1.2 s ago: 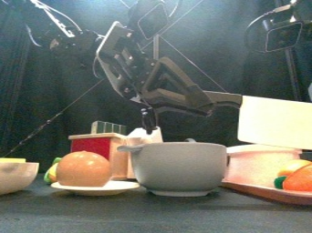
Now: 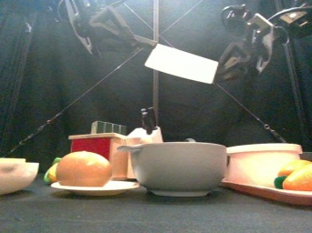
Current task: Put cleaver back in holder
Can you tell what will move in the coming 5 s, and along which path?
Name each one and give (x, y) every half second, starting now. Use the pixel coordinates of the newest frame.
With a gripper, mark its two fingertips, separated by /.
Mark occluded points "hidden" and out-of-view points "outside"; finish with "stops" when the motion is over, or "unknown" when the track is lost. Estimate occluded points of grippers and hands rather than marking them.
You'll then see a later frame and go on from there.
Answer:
cleaver with black handle: (175, 61) (145, 70) (119, 80) (111, 91) (113, 97) (115, 104) (116, 108) (116, 109) (116, 111) (119, 113) (120, 114)
left gripper: (137, 44)/(138, 41) (117, 52)/(119, 50) (99, 61)/(102, 59) (93, 71)/(97, 68) (95, 77)/(100, 74) (98, 83)/(103, 80) (99, 87)/(105, 84) (100, 87)/(105, 84) (98, 90)/(104, 87) (100, 91)/(106, 88) (102, 94)/(108, 90)
right gripper: (213, 79)/(216, 83) (191, 97)/(194, 100) (173, 114)/(175, 116) (168, 123)/(170, 125) (167, 127)/(169, 128) (165, 130)/(168, 132) (165, 132)/(167, 134) (163, 134)/(166, 135) (162, 133)/(164, 134) stops

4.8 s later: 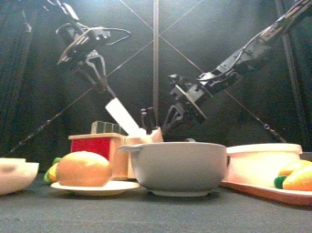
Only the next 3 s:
cleaver with black handle: (120, 113) (120, 115) (125, 119) (131, 124) (136, 129) (140, 136) (141, 139)
left gripper: (102, 92)/(108, 89) (101, 96)/(107, 92) (108, 99)/(114, 96) (115, 104)/(121, 101) (122, 109)/(128, 106) (125, 111)/(132, 107) (122, 105)/(129, 102)

